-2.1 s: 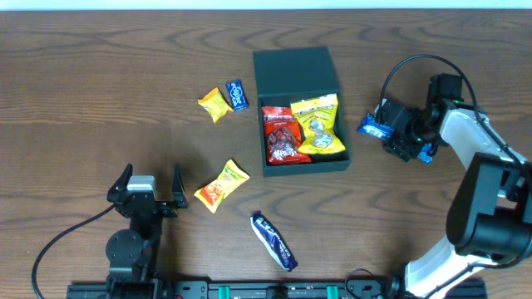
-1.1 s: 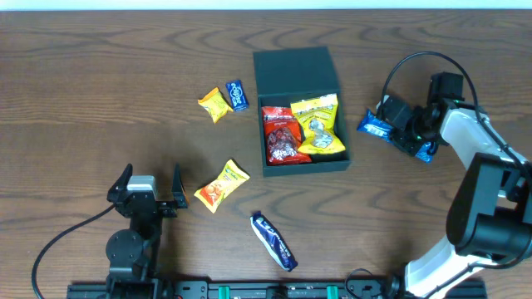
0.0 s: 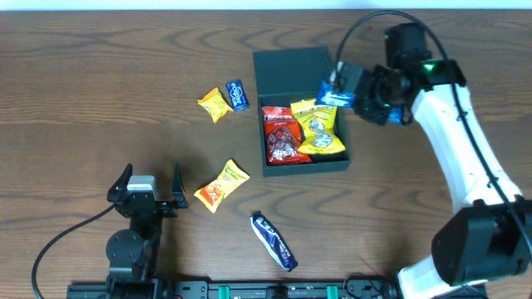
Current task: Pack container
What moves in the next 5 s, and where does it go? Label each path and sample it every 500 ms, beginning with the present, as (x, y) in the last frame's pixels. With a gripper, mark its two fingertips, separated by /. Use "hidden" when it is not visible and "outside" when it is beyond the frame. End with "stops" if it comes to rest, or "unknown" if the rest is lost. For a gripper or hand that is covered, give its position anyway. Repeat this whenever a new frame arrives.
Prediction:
long blue cookie pack: (362, 103) (317, 106) (305, 102) (301, 104) (297, 106) (297, 106) (305, 100) (298, 97) (296, 102) stops
robot's right gripper: (353, 107)/(356, 98) (313, 111)/(314, 103) (301, 106)/(302, 98) (296, 116)/(296, 109) (289, 110)/(290, 103) (294, 106)/(296, 98) (301, 99)/(303, 95) (295, 100)/(298, 95) (301, 101)/(303, 97) (301, 110)/(308, 94) (300, 107)/(312, 80)

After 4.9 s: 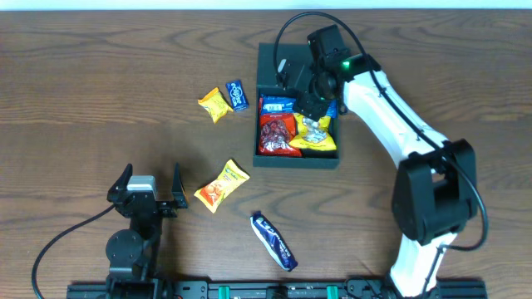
robot's right gripper: (299, 110)/(311, 83) (325, 98)/(325, 98) (317, 108)/(317, 108) (319, 110)/(319, 110) (317, 107)/(317, 107) (317, 100)/(317, 100) (319, 103)/(319, 103) (312, 98)/(312, 98) (303, 137)/(342, 113) (289, 207)/(311, 183) (270, 241)/(284, 214)

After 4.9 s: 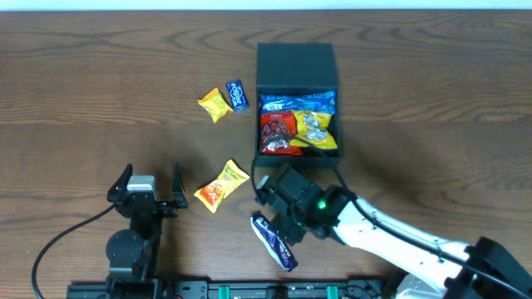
dark blue Dairy Milk bar: (274, 241) (274, 241) (274, 243) (271, 241) (272, 211) (296, 140) (306, 106) (310, 109) (304, 116) (303, 113) (303, 109)
robot's right gripper: (274, 231)/(290, 206) (271, 255)/(280, 232) (275, 252)/(280, 240) (276, 244)/(278, 240) (275, 214)/(276, 212) (288, 139)/(289, 137) (309, 113)/(309, 112) (317, 110)/(317, 108) (306, 116)/(306, 114) (305, 107)/(305, 106) (306, 111)/(307, 104)

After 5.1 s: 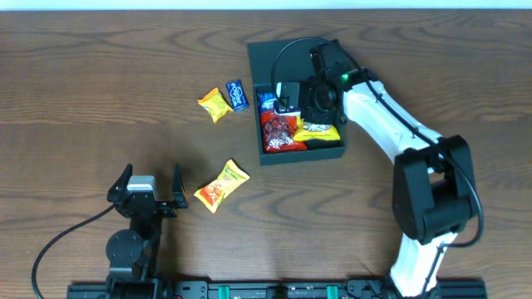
robot's left gripper: (131, 167)/(175, 166) (131, 167)/(175, 166) (131, 167)/(175, 166) (131, 167)/(175, 166) (131, 167)/(174, 166) (137, 169)/(178, 167) (128, 173)/(173, 168) (194, 133)/(233, 136) (209, 174)/(243, 192) (204, 181)/(237, 198) (206, 177)/(235, 200)
robot's right gripper: (304, 113)/(306, 98) (337, 66)/(345, 59) (393, 129)/(447, 131) (399, 165)/(447, 173) (394, 173)/(440, 181) stops

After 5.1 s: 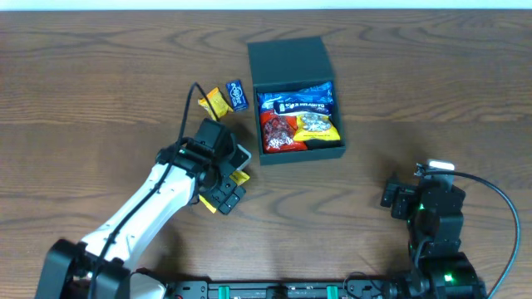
yellow and orange snack packet: (221, 186) (221, 186) (221, 186) (220, 183) (220, 181) (228, 162) (248, 118) (263, 112) (277, 123) (274, 128) (273, 129)
robot's left gripper: (208, 175)/(235, 200) (203, 168)/(229, 192) (206, 172)/(227, 192) (214, 178)/(228, 189) (217, 180)/(225, 185) (221, 166)/(229, 168) (244, 115)/(252, 116) (263, 111)/(272, 111) (275, 126)/(282, 125) (268, 128)/(279, 126) (261, 115)/(276, 113)

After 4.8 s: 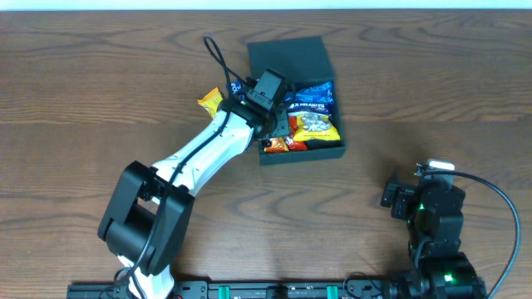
robot's left gripper: (266, 125)/(279, 122) (266, 112)/(267, 112) (272, 117)/(273, 117) (271, 120)/(271, 120) (222, 101)/(223, 101) (193, 111)/(223, 89) (196, 111)/(225, 90) (197, 121)/(225, 101) (202, 115)/(218, 103) (208, 114)/(221, 107) (208, 116)/(219, 111)

